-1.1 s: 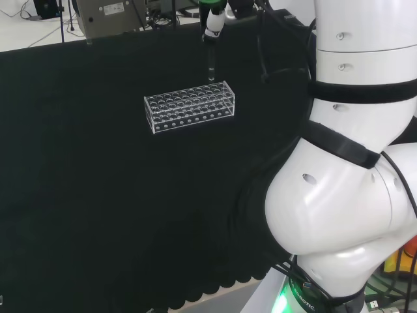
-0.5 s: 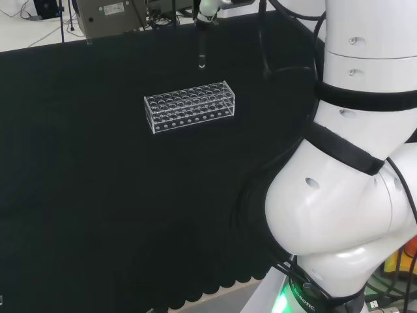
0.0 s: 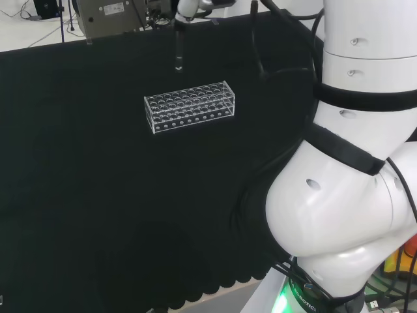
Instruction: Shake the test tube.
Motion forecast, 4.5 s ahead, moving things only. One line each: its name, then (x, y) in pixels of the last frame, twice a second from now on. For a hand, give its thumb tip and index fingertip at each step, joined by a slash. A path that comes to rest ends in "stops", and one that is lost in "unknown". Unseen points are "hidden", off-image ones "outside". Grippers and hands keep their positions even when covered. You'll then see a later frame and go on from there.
clear glass test tube: (180, 47) (175, 46) (207, 47) (239, 47) (220, 47) (193, 48) (174, 46) (201, 43) (238, 37) (250, 33)
five-fingered robot hand: (180, 27)/(178, 22) (175, 28)/(173, 22) (206, 29)/(204, 23) (237, 29)/(235, 23) (218, 29)/(217, 23) (193, 30)/(191, 24) (175, 28)/(174, 22) (200, 25)/(198, 19) (235, 20)/(234, 14) (246, 16)/(246, 10)

